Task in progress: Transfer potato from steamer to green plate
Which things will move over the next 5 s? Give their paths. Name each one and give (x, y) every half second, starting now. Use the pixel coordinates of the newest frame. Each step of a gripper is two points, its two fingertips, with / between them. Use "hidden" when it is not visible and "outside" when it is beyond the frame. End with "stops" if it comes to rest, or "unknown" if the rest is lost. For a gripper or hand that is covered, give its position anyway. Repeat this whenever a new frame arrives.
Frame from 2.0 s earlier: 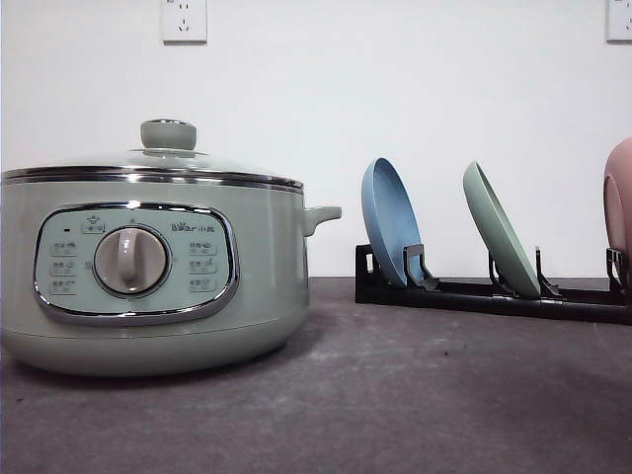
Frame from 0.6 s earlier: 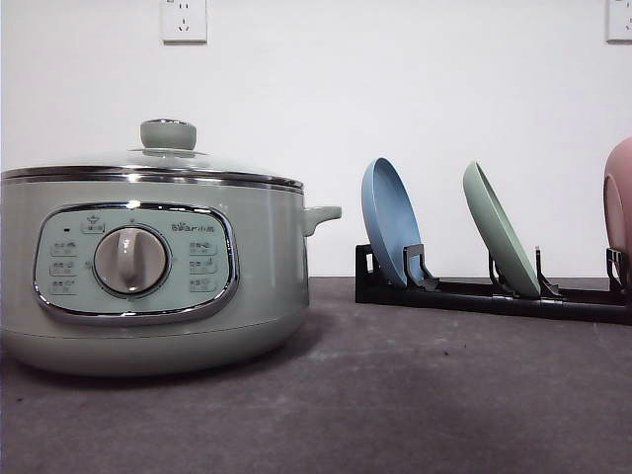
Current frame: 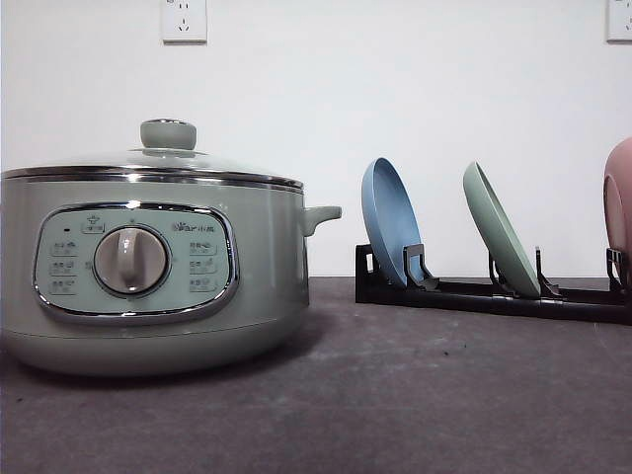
green plate: (502, 230) (502, 230) (502, 230) (502, 230) (502, 230) (502, 230) (502, 230) (502, 230) (507, 191) (513, 126) (519, 60)
robot's right gripper: outside outside outside outside (477, 40)/(516, 68) (452, 130)/(487, 148) (448, 178)/(469, 187) (455, 184)/(458, 185) (456, 179)/(456, 179) (452, 62)/(452, 62) outside

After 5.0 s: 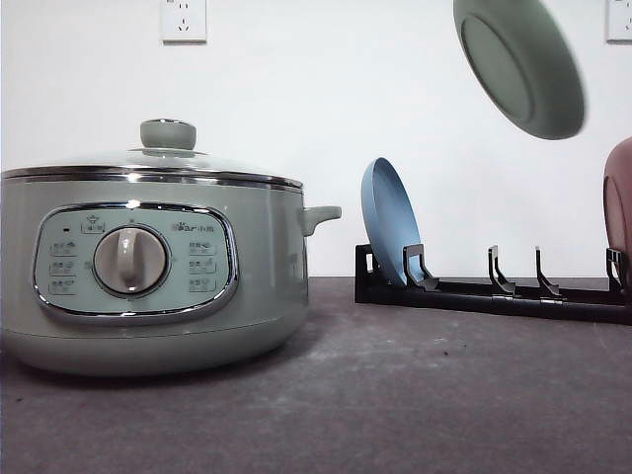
green plate: (519, 60) (510, 148) (498, 246) (496, 338) (496, 381) stops
robot's left gripper: outside outside outside outside outside outside outside outside outside (169, 108)/(218, 85) (187, 171)/(236, 158)
robot's right gripper: outside (453, 90)/(453, 90) (435, 243)/(435, 243) (437, 365)/(437, 365) (400, 407)/(431, 373) (342, 208)/(380, 205) outside outside stops

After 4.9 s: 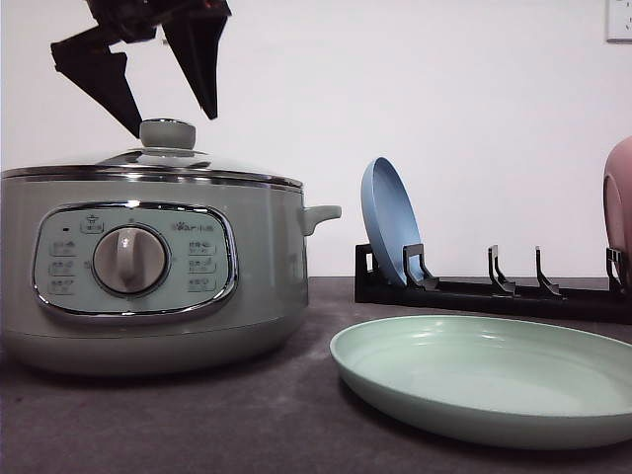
glass steamer lid: (154, 163) (154, 163) (153, 160) (151, 157) (136, 133) (68, 79) (37, 74) (29, 78) (25, 81) stops
robot's left gripper: (188, 164)/(237, 148) (194, 176)/(232, 167) (195, 176)/(220, 170) (207, 172)/(207, 172) (191, 140)/(191, 140) (80, 66)/(80, 66) (5, 61)/(5, 61) outside outside stops
robot's right gripper: outside outside outside outside outside outside outside outside/(298, 0) (170, 69)/(217, 101) (122, 207)/(181, 219) (124, 260)/(184, 264)

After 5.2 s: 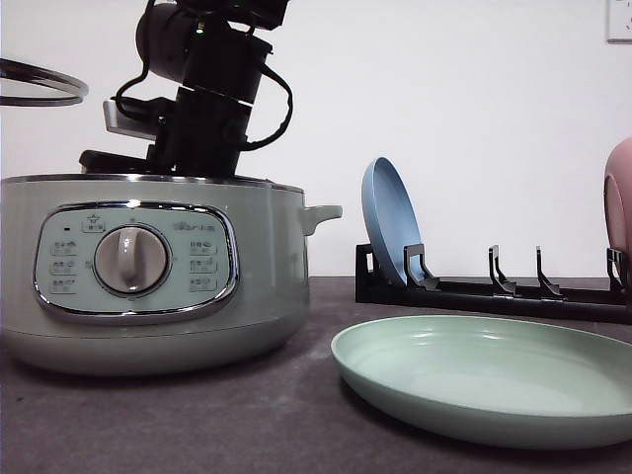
glass steamer lid: (25, 81) (26, 80) (36, 73) (51, 61) (75, 53) (92, 50) (92, 50) (95, 51) (118, 67) (147, 123) (153, 152)
orange-brown potato: hidden (214, 85) (294, 54) (427, 2) (517, 79) (515, 258) (515, 336) (510, 349) (493, 349) stops
robot's left gripper: outside outside outside (56, 57)/(56, 57) (112, 48)/(112, 48) (122, 45)/(122, 45) (122, 45)/(122, 45) (125, 45)/(125, 45) (154, 60)/(154, 60) (196, 128)/(196, 128) (207, 163)/(207, 163)
robot's right gripper: (133, 280)/(172, 281) (153, 213)/(167, 215) (247, 6)/(259, 12) outside (467, 91)/(477, 97) (464, 248)/(478, 254) (470, 347)/(491, 353) (441, 332)/(509, 353) (414, 154)/(472, 180) (438, 38)/(494, 69) (444, 40)/(500, 69)

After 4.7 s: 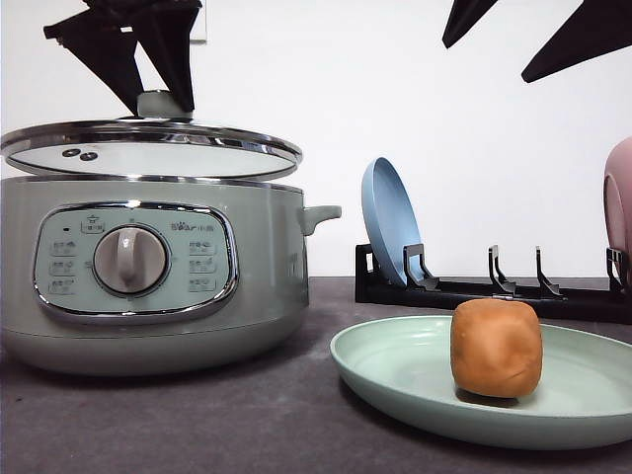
glass steamer lid: (152, 144) (153, 158) (154, 160) stops
robot's left gripper: (204, 141)/(204, 141) (208, 163)/(208, 163) (206, 172)/(208, 171) (187, 182)/(229, 171) (183, 77)/(224, 56) (204, 24)/outside (223, 7)/(223, 7) (224, 6)/(224, 6) outside outside outside
robot's right gripper: (444, 39)/(500, 69) (444, 40)/(500, 69) (444, 40)/(500, 69) (445, 42)/(501, 71) (435, 42)/(489, 80) (422, 19)/(466, 80) (446, 52)/(446, 52) stops

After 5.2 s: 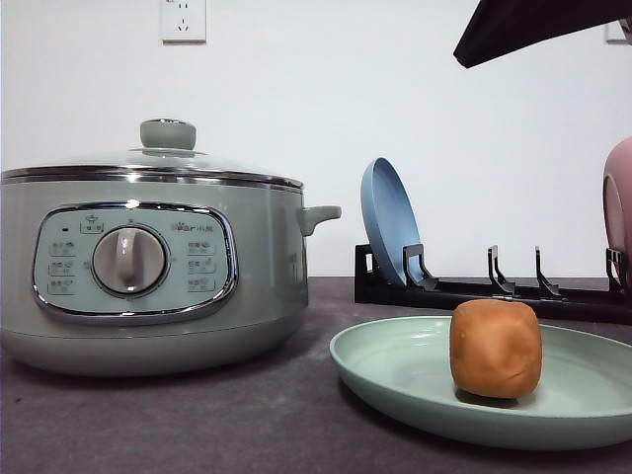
robot's right gripper: (446, 52)/(446, 52) (446, 52)/(446, 52) (446, 52)/(446, 52) (446, 52)/(446, 52) outside outside outside outside stops

